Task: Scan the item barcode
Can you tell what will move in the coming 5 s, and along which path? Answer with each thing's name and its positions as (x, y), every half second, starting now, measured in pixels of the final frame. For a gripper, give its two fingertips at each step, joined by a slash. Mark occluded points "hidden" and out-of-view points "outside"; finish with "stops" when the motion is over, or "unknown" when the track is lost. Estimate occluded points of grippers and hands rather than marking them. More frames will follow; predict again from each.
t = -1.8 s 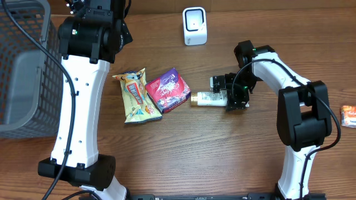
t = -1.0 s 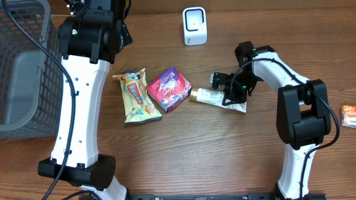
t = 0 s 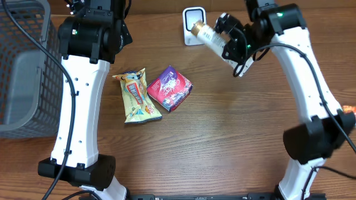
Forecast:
white tube with gold cap: (224, 49) (215, 53) (218, 53) (221, 21) hidden (224, 11) (219, 14) (215, 18) (218, 23) (217, 22) (253, 13)
robot's right gripper: (224, 56)/(227, 52) (216, 62)/(218, 59) (219, 60)/(222, 58) (235, 17)/(238, 15) (224, 7)/(226, 5) (226, 9)/(227, 7) (227, 21)/(228, 19) (218, 24)/(219, 22) (230, 27)/(230, 25) (226, 26)/(226, 24) (260, 19)/(261, 18)

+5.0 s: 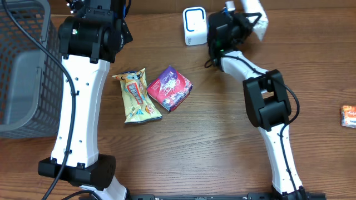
white tube with gold cap: (253, 13) (288, 13) (292, 11) (308, 3) hidden hidden hidden hidden hidden hidden hidden
purple and pink packet: (170, 89) (170, 89) (170, 89) (170, 89) (170, 89) (170, 89) (170, 89) (170, 89) (170, 89) (171, 90) (175, 95)
robot's right gripper: (260, 19)/(261, 18) (294, 21)/(296, 19) (297, 16)/(299, 15) (313, 1)/outside outside outside (355, 58)/outside (214, 58)/(232, 64) (180, 77)/(197, 82) (179, 83)/(191, 87) (184, 90)/(184, 90)

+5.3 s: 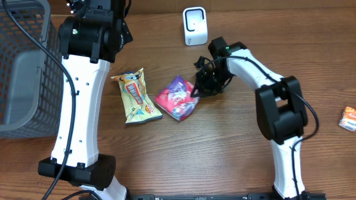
purple and pink packet: (177, 98) (230, 96) (252, 88) (233, 88) (204, 97) (199, 105) (199, 105) (199, 105) (199, 105) (195, 107) (193, 109)
robot's right gripper: (194, 96)/(194, 96) (259, 86)/(260, 86) (250, 91)/(250, 91) (242, 93)/(242, 93) (193, 116)/(208, 108) (172, 146)/(194, 134) (202, 93)/(232, 102) (226, 82)/(246, 95) (215, 96)/(231, 105) (206, 98)/(215, 105) (209, 108)/(209, 108)

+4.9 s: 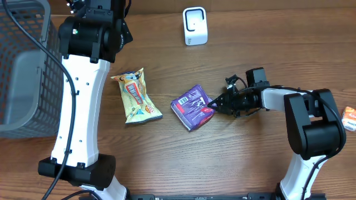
purple and pink packet: (193, 108) (196, 108) (202, 98) (206, 100) (208, 98) (216, 88) (231, 54) (226, 23) (212, 15) (202, 12) (198, 15)
robot's right gripper: (209, 108)/(209, 108) (213, 109)/(213, 109) (221, 98)/(221, 98) (226, 100)/(227, 100) (227, 100)/(228, 100) (228, 99)/(228, 99) (247, 55)/(248, 55) (232, 30)/(232, 30) (221, 15)/(221, 15) (204, 25)/(204, 25) (204, 23)/(204, 23)

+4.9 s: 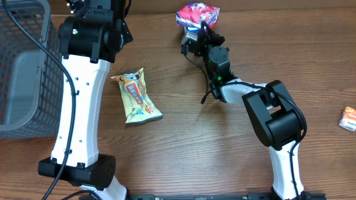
purple and pink packet: (197, 16) (201, 13) (241, 5) (311, 20) (302, 25) (319, 16) (335, 38) (350, 81) (355, 98) stops
robot's right gripper: (204, 24)/(204, 24) (206, 23)/(206, 22) (241, 15)/(242, 14) (303, 29)/(303, 29) (284, 43)/(284, 43) (299, 23)/(300, 23) outside outside outside (277, 37)/(296, 54) (183, 94)/(202, 88)

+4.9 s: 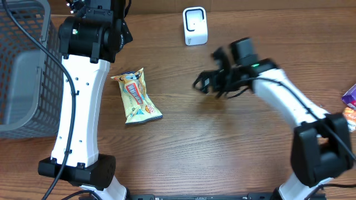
yellow snack bag: (136, 97) (136, 97) (136, 97) (135, 98) (145, 100) (172, 89) (202, 83) (217, 116) (210, 121) stops
robot's right gripper: (194, 86)/(214, 84) (152, 107)/(172, 91) (142, 108)/(161, 93) (138, 112)/(150, 102) (150, 110)/(150, 110) (186, 93)/(186, 93) (211, 88)/(211, 88) (208, 114)/(208, 114) (203, 112)/(203, 112) (204, 88)/(221, 101) (219, 99)/(244, 100)

